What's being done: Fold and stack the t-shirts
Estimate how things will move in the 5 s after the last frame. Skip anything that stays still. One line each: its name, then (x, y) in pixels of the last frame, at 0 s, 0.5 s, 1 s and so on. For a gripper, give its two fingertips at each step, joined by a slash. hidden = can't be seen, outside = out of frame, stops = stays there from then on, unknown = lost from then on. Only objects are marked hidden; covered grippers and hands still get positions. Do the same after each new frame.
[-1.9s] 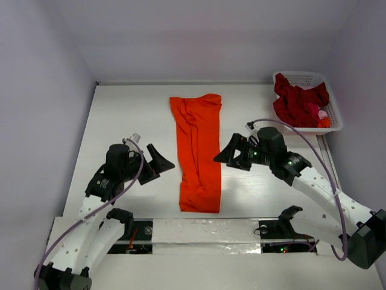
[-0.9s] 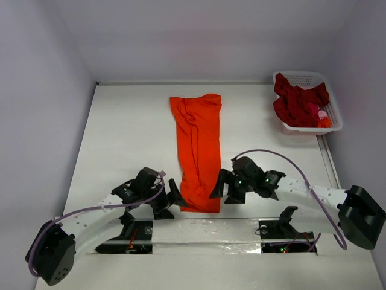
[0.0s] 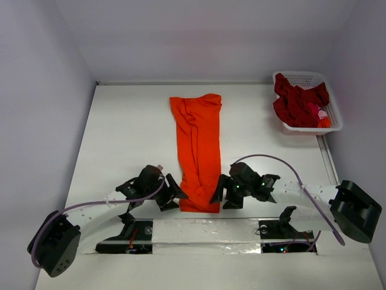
orange t-shirt: (198, 150) (198, 150) (198, 150) (198, 150) (198, 150) (198, 150) (198, 150) (198, 150) (198, 149) (198, 147) (198, 141)
robot's left gripper: (178, 205)/(186, 197) (179, 202)/(188, 195) (179, 205)/(188, 198) (180, 206)/(187, 202) (182, 206)/(187, 202) (182, 206)/(187, 202) (182, 206)/(186, 203) (184, 204)/(185, 204) (187, 199)/(188, 198) (188, 192)/(189, 192) (185, 178)/(185, 177)
robot's right gripper: (209, 203)/(222, 208) (209, 204)/(221, 209) (207, 203)/(220, 207) (208, 203)/(218, 207) (209, 204)/(217, 206) (209, 205)/(217, 208) (211, 206)/(214, 207) (211, 205)/(211, 205) (211, 203)/(211, 203) (211, 198)/(211, 198) (214, 182)/(214, 182)

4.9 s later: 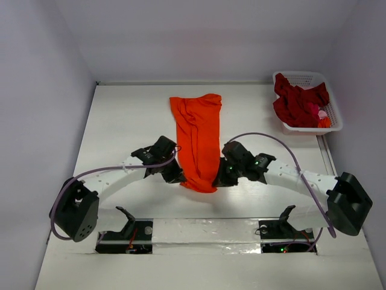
orange t-shirt: (198, 142) (198, 138) (198, 135) (198, 133) stops
robot's left gripper: (185, 180)/(186, 180) (184, 169)/(185, 169) (186, 157)/(187, 157) (183, 150)/(184, 149) (185, 145)/(185, 144) (186, 140)/(187, 140) (186, 139)/(187, 139) (183, 139)/(188, 137) (180, 125)/(181, 125) (188, 145)/(189, 144) (189, 147)/(189, 147)
robot's right gripper: (213, 186)/(213, 186) (213, 174)/(213, 174) (216, 162)/(216, 162) (213, 153)/(213, 153) (213, 148)/(213, 148) (212, 144)/(212, 144) (211, 145)/(211, 145) (210, 142)/(214, 143) (216, 126)/(221, 127) (215, 140)/(215, 140) (211, 149)/(211, 149)

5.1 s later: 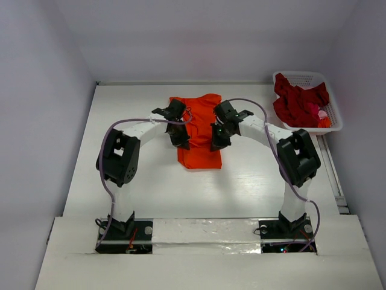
robot's left gripper: (189, 148)/(190, 148) (193, 143)/(194, 142) (191, 133)/(192, 133) (180, 128)/(180, 127) (194, 133)/(195, 133) (188, 158)/(188, 158) (180, 160)/(187, 158) (180, 162)/(182, 161) (179, 155)/(180, 155) (179, 153)/(180, 152) (178, 152)/(179, 151)
robot's right gripper: (211, 151)/(211, 151) (206, 145)/(206, 145) (205, 141)/(205, 141) (212, 131)/(212, 131) (216, 132)/(216, 132) (205, 142)/(205, 142) (202, 147)/(202, 147) (199, 149)/(199, 149) (199, 155)/(199, 155) (197, 144)/(197, 144) (204, 146)/(204, 146)

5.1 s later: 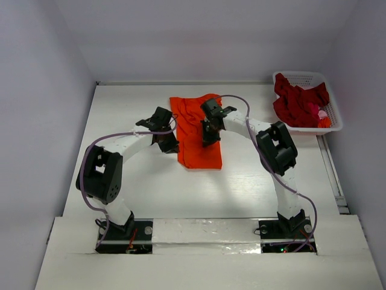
robot's left gripper: (178, 151)/(179, 151) (183, 154)/(184, 154) (184, 157)/(185, 156) (186, 158)/(186, 157) (186, 161)/(186, 160) (174, 175)/(175, 175) (179, 169)/(179, 168) (183, 161)/(184, 160) stops

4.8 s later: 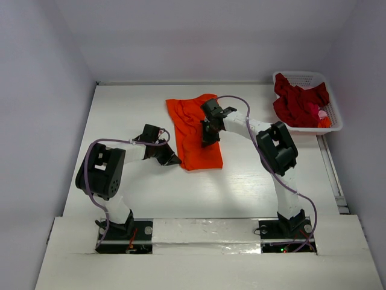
robot's left gripper: (180, 162)/(181, 161) (181, 159)/(181, 158) (184, 157)/(184, 156) (185, 160)/(186, 159) (184, 163)/(185, 162) (187, 165)/(188, 165) (189, 171)/(190, 171) (189, 175)/(190, 175) (187, 186)/(188, 185) (185, 183)/(186, 183) (189, 171)/(190, 171)

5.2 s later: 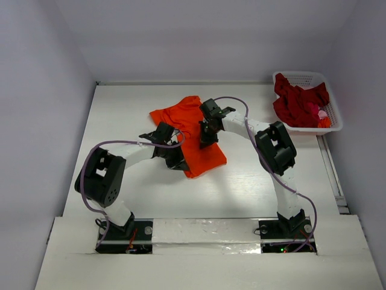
robot's left gripper: (189, 170)/(190, 169) (188, 168)/(189, 168) (185, 172)/(186, 171) (187, 170)/(187, 170) (189, 170)/(189, 170) (192, 171)/(192, 171) (192, 174)/(193, 174) (192, 176)/(192, 176) (191, 179)/(191, 179) (187, 185)/(188, 184) (179, 193)/(180, 193)

